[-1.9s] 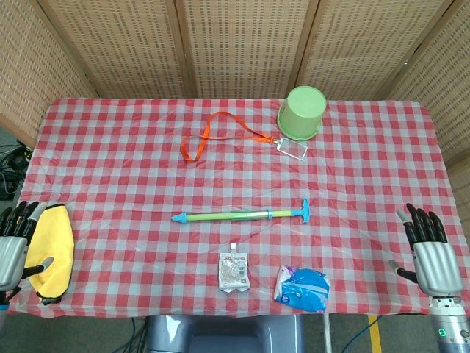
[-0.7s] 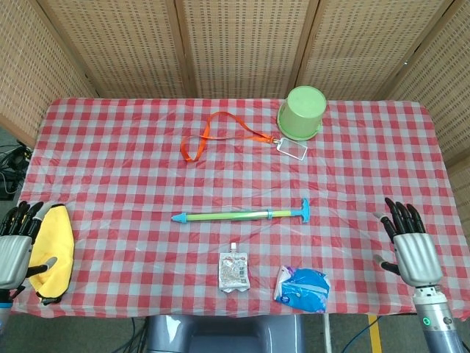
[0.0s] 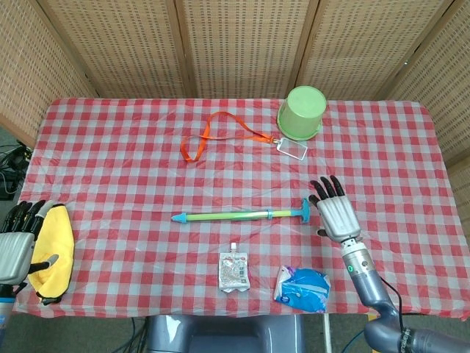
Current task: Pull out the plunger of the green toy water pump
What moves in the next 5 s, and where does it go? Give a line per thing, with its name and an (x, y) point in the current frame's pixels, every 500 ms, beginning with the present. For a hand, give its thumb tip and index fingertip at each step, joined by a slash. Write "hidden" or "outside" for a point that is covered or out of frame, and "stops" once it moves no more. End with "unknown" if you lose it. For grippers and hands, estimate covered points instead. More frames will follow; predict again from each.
green and blue toy water pump: (242, 215) (242, 215) (242, 215) (242, 215) (243, 215) (245, 226) (245, 215) (242, 202) (239, 199) stops
left robot hand: (57, 256)/(52, 201) (58, 256)/(53, 201) (59, 256)/(55, 201) (61, 257)/(58, 203) (62, 257)/(60, 203) (65, 257)/(64, 204) (68, 257)/(68, 204) (90, 245)/(93, 197) (131, 229)/(134, 194) (161, 219)/(164, 191) (172, 213)/(175, 189)
right robot hand: (317, 232)/(309, 198) (301, 226)/(294, 195) (295, 223)/(288, 195) (296, 222)/(291, 197) (299, 223)/(294, 199) (302, 223)/(296, 201) (303, 216)/(298, 195) (302, 209)/(298, 187) (299, 208)/(296, 185) (296, 210)/(293, 187) (295, 212)/(292, 189)

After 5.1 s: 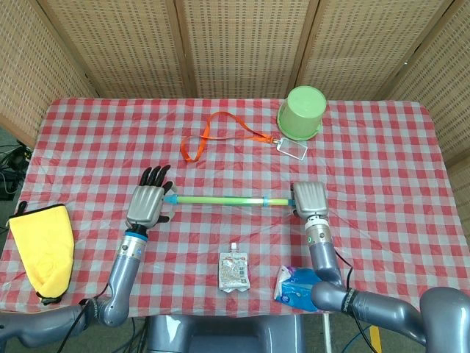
green and blue toy water pump: (235, 201) (235, 202) (236, 202) (236, 202) (234, 201) (229, 201) (224, 198) (224, 195) (229, 194) (237, 195) (244, 189)
left robot hand: (174, 213)/(176, 189) (183, 210)/(186, 190) (187, 210)/(189, 192) (187, 210)/(189, 192) (180, 209)/(181, 191) (166, 210)/(167, 194) (148, 208)/(148, 192) (139, 207)/(139, 191) (138, 206)/(138, 190) (144, 207)/(145, 187) (134, 212)/(134, 170)
right robot hand: (295, 212)/(292, 189) (295, 213)/(292, 190) (296, 213)/(293, 190) (297, 214)/(294, 190) (298, 213)/(296, 190) (301, 210)/(299, 188) (308, 205)/(307, 183) (319, 200)/(317, 178) (328, 198)/(327, 176) (335, 202)/(334, 178) (340, 210)/(339, 176)

